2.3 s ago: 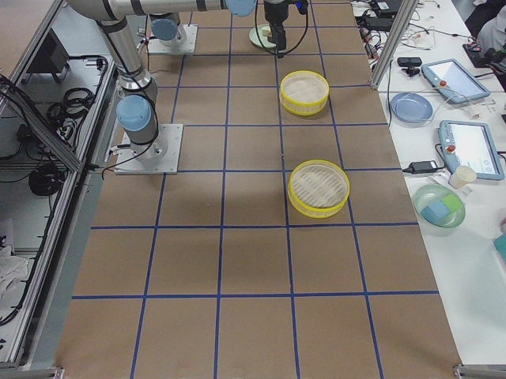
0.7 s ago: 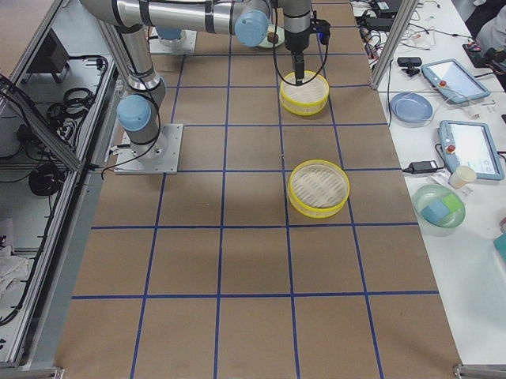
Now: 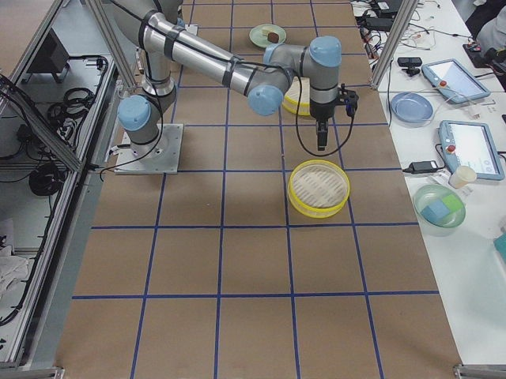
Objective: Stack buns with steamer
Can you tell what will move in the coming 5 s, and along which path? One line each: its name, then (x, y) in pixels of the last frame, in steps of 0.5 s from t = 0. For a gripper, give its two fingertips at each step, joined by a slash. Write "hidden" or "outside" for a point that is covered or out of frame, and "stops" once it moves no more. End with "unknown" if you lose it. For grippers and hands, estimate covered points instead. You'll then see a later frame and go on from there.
yellow steamer tray: (319, 189) (319, 189) (319, 189) (319, 189) (319, 189) (319, 189) (319, 187) (319, 185) (319, 183) (321, 178) (323, 172)
white bun: (266, 32) (266, 32) (266, 32) (266, 32) (266, 32) (266, 32) (277, 32) (290, 33) (302, 33) (305, 50) (306, 69)
robot's left gripper: outside (270, 1)/(269, 8) (269, 15)/(267, 22) (268, 22)/(266, 28) (270, 24)/(268, 30) (269, 28)/(268, 32) (276, 22)/(276, 23) (292, 13)/(292, 14) (304, 28)/(305, 29) (306, 54)/(307, 54) (305, 69)/(305, 70)
robot's right gripper: (321, 132)/(322, 151) (326, 167)/(331, 188) (322, 188)/(329, 210) (321, 197)/(326, 218) (321, 203)/(325, 220) (321, 209)/(323, 219) (321, 212)/(322, 215) (323, 210)/(324, 213) (326, 205)/(327, 207) (328, 201)/(328, 203) (330, 194)/(331, 196)

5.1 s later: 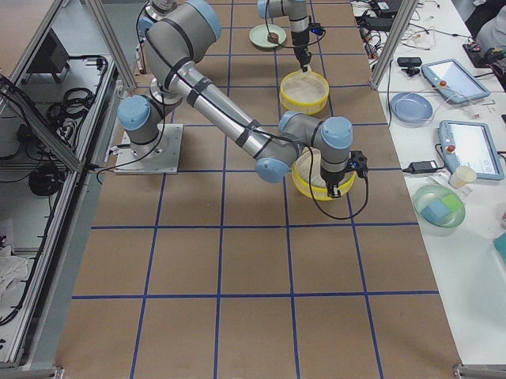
yellow steamer tray: (323, 171) (324, 165) (325, 148) (324, 123) (316, 92) (309, 77) (304, 80) stops
robot's left gripper: (304, 70)/(305, 71) (300, 71)/(307, 75) (300, 65)/(309, 70) (301, 39)/(307, 46) (294, 16)/(296, 25) (281, 22)/(278, 30) (276, 29)/(272, 36) (272, 37)/(269, 42) (273, 37)/(272, 39) (281, 28)/(280, 30) (284, 19)/(284, 20)
robot's right gripper: (330, 193)/(331, 195) (332, 187)/(332, 189) (331, 176)/(332, 178) (327, 143)/(327, 145) (318, 103)/(318, 105) (307, 89)/(307, 91) (303, 93)/(303, 94) (305, 94)/(305, 96) stops

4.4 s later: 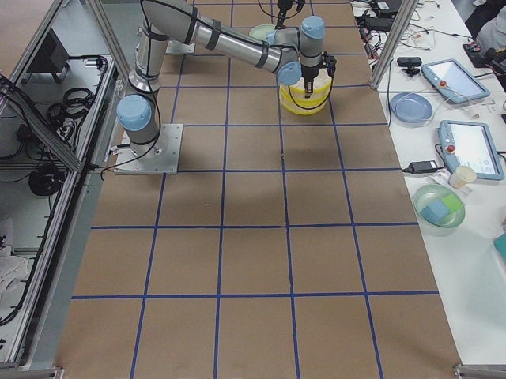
brown bun: hidden hidden hidden (293, 3) hidden hidden (308, 28) (308, 42) (308, 56) (304, 71) (300, 79)
robot's left gripper: (279, 31)/(278, 32) (284, 21)/(284, 22) (287, 13)/(287, 14) (290, 6)/(291, 7) (293, 6)/(293, 7) (300, 17)/(301, 18) (308, 35)/(309, 36) (306, 55)/(308, 55) (303, 60)/(308, 61) (300, 53)/(312, 57) (302, 40)/(314, 44)
robot's right gripper: (307, 96)/(307, 97) (307, 96)/(307, 98) (307, 98)/(307, 99) (307, 92)/(308, 101) (304, 73)/(305, 89) (281, 51)/(281, 66) (270, 41)/(269, 56) (264, 43)/(263, 57) stops

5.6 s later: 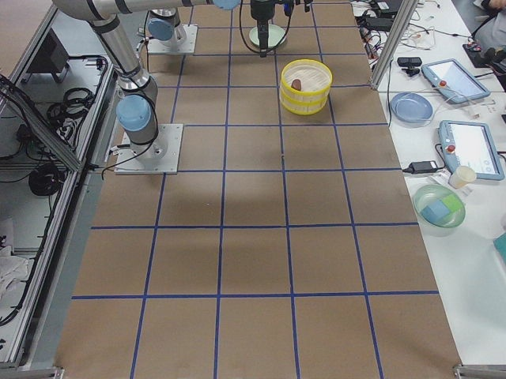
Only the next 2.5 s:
robot's left gripper: (299, 7)/(308, 14) outside outside outside stops

